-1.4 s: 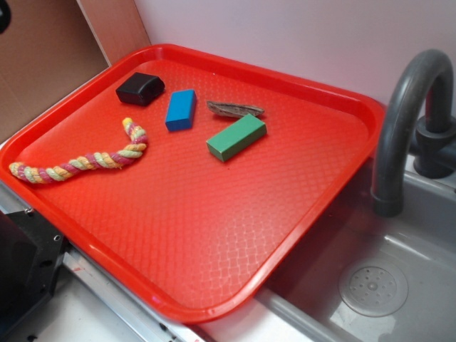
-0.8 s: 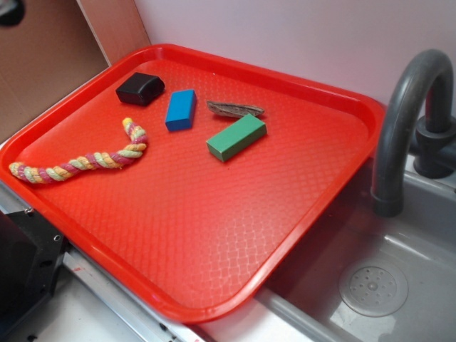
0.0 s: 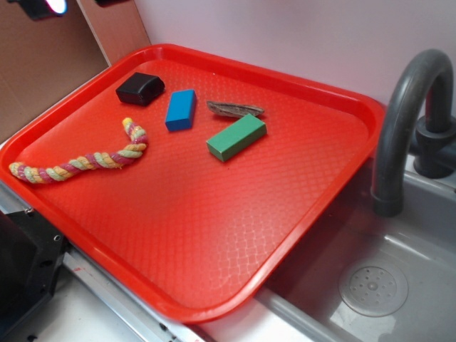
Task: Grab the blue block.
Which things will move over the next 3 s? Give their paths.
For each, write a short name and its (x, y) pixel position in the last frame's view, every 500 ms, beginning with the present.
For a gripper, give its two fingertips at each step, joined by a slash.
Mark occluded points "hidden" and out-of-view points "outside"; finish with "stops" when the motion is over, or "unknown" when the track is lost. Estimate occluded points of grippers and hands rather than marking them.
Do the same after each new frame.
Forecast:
blue block: (181, 110) (181, 110) (181, 110) (181, 110) (184, 110) (179, 113) (154, 88)
robot's right gripper: (59, 11)/outside (99, 33)/(150, 24) (126, 68)/(174, 61) (155, 98)/(201, 88) (163, 109)/(207, 100) (168, 111)/(201, 105) (146, 91)/(180, 86)

